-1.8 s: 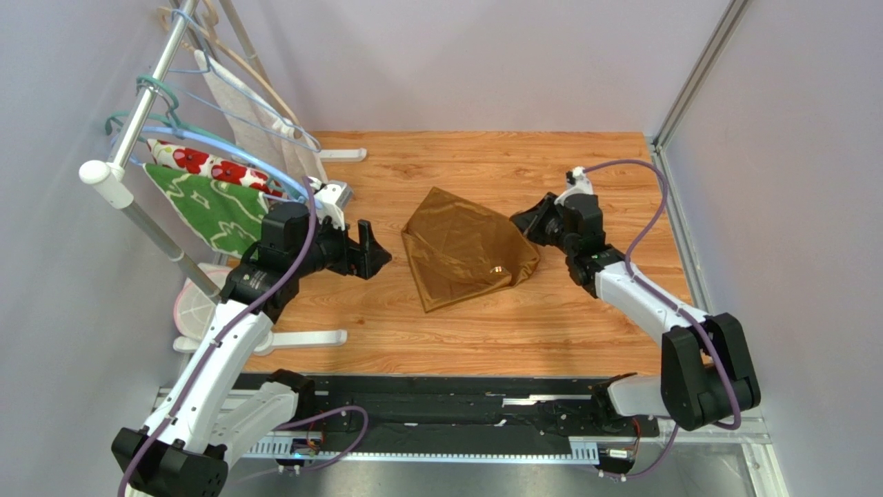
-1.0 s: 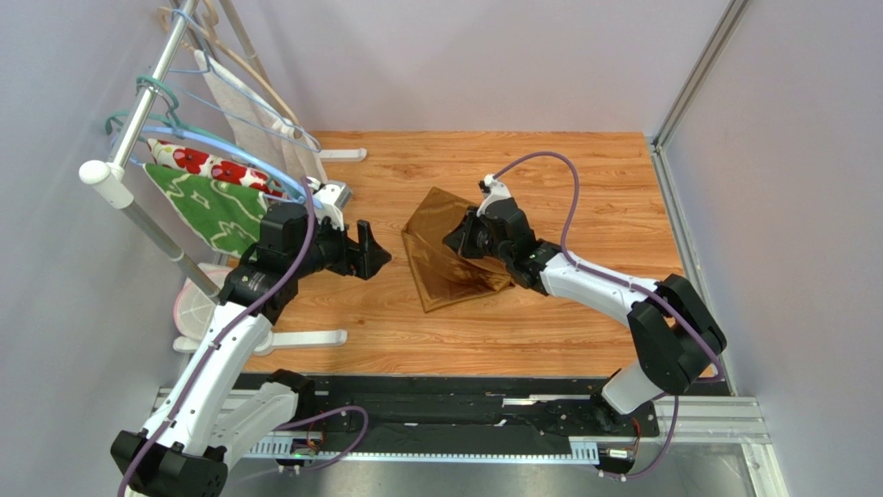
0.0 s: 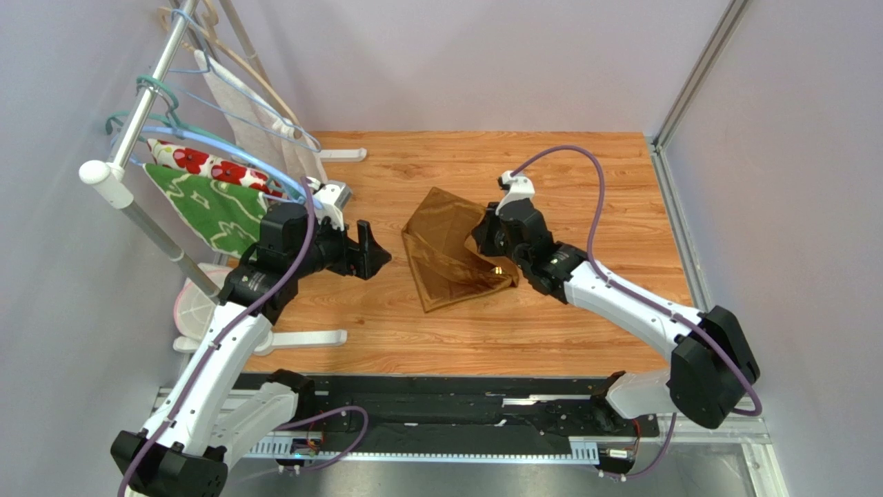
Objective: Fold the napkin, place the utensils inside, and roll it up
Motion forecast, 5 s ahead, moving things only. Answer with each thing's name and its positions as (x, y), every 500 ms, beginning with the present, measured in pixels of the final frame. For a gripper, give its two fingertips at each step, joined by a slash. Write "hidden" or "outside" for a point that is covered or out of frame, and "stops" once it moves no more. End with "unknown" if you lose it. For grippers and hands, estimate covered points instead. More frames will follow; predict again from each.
robot's left gripper: (358, 245)/(389, 254) (358, 245)/(389, 254) (358, 245)/(389, 254) (358, 245)/(389, 254) (358, 245)/(389, 254) (358, 245)/(389, 254) (358, 245)/(389, 254) (359, 246)/(390, 255) (398, 270)/(427, 280) (401, 291)/(429, 289) (400, 275)/(424, 268)
robot's right gripper: (474, 232)/(474, 232) (461, 240)/(461, 240) (492, 221)/(492, 221) (502, 217)/(502, 217) (461, 245)/(461, 245) (443, 268)/(443, 268) (433, 284)/(433, 284) (420, 291)/(444, 282) (497, 260)/(521, 261) (497, 271)/(515, 278) (491, 271)/(508, 278)

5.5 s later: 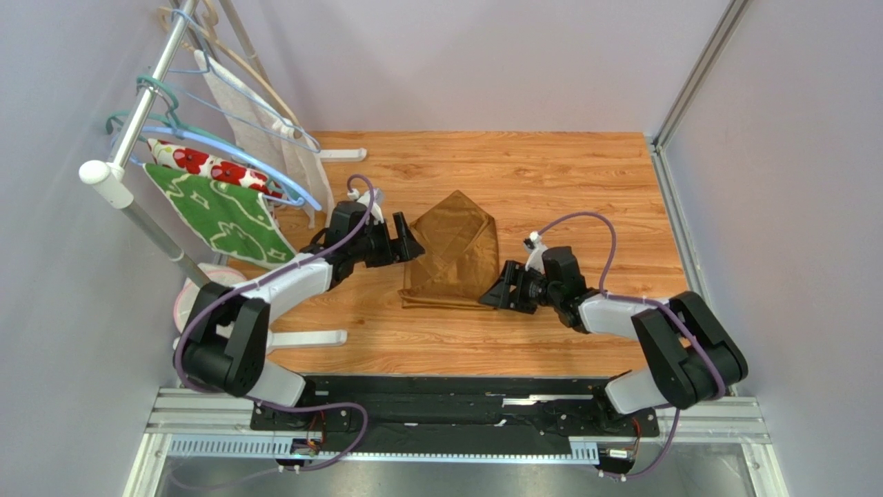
robot's left gripper: (396, 255)/(423, 250) (387, 288)/(410, 283) (401, 300)/(413, 295) (411, 293)/(411, 293) (408, 292)/(412, 290) (386, 292)/(411, 287) (383, 295)/(408, 288) (381, 295)/(406, 288) (378, 294)/(403, 288) (376, 290)/(400, 284) (376, 298)/(400, 292)
robot's right gripper: (480, 299)/(497, 302) (502, 294)/(526, 298) (503, 298)/(527, 302) (503, 298)/(528, 302) (503, 299)/(527, 303) (469, 294)/(493, 275) (450, 317)/(463, 290) (449, 308)/(456, 288) (449, 304)/(450, 302) (445, 314)/(445, 314) (447, 319)/(447, 319)

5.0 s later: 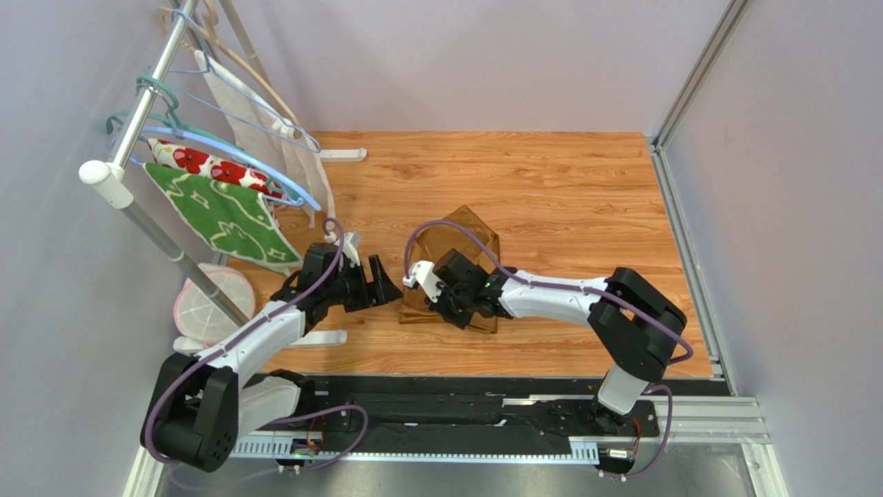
robot's left gripper: (377, 300)/(401, 294) (388, 305)/(409, 297) (394, 308)/(410, 299) (405, 310)/(409, 307) (408, 309)/(408, 309) (407, 307)/(407, 307) (406, 308)/(406, 308) (405, 308)/(405, 308) (385, 297)/(402, 289) (384, 299)/(402, 299) (405, 291)/(423, 300)
robot's right gripper: (447, 319)/(447, 319) (445, 317)/(445, 317) (445, 318)/(445, 318) (444, 317)/(444, 317) (440, 320)/(447, 307) (427, 330)/(436, 307) (425, 329)/(432, 306) (427, 315)/(429, 311) (433, 323)/(433, 323) (439, 317)/(439, 317) (439, 316)/(439, 316)

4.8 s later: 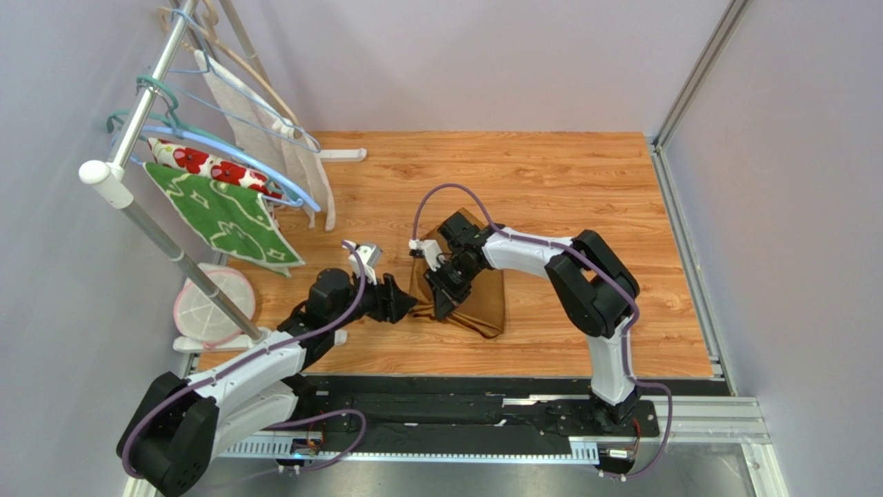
robot's left gripper: (399, 293)/(417, 300) (412, 295)/(430, 305) (414, 297)/(429, 305) (416, 303)/(425, 308) stops
robot's right gripper: (438, 317)/(438, 317) (439, 317)/(439, 317) (439, 316)/(439, 316) (439, 316)/(439, 316) (437, 315)/(441, 314) (459, 286)/(477, 276) (483, 329)/(508, 321) (478, 338)/(494, 336) (475, 337)/(489, 335) (471, 342)/(484, 340) (473, 344)/(488, 341)

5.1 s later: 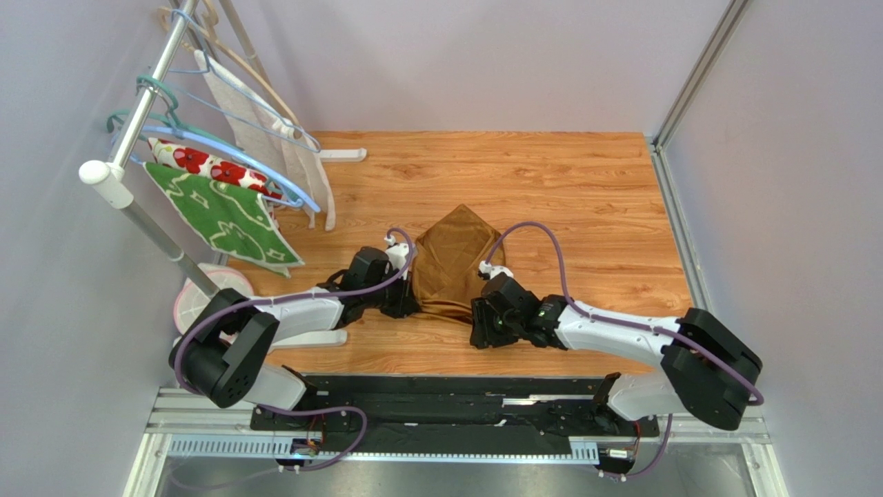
robot's right gripper: (472, 342)/(486, 339) (473, 333)/(486, 330) (484, 324)/(497, 320) (502, 334)/(513, 332) (497, 326)/(503, 325) (499, 324)/(499, 324) (499, 327)/(499, 327) (487, 333)/(510, 324) (465, 333)/(488, 311) (464, 340)/(480, 320) (467, 336)/(476, 324)

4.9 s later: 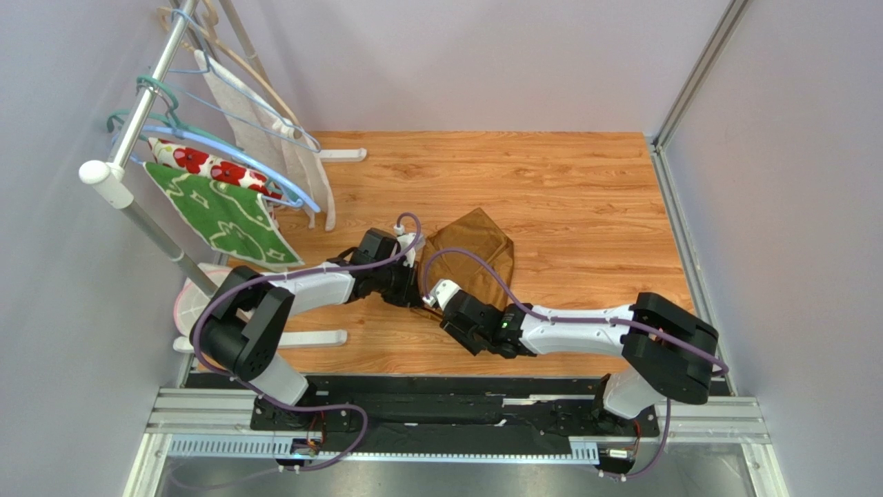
brown cloth napkin: (465, 271) (465, 269) (468, 281) (471, 287) (473, 281) (476, 278) stops
robot's left gripper: (422, 304)/(422, 304) (421, 303)/(421, 303) (409, 286)/(421, 289) (401, 291)/(418, 296) (402, 293)/(419, 298) (409, 301)/(424, 305) (428, 301)/(441, 303) (436, 293)/(447, 294) (440, 286)/(450, 287) (443, 279)/(452, 279) (443, 277)/(452, 277)
robot's right gripper: (467, 337)/(477, 325) (465, 327)/(465, 327) (463, 332)/(463, 332) (460, 336)/(460, 336) (462, 325)/(462, 325) stops

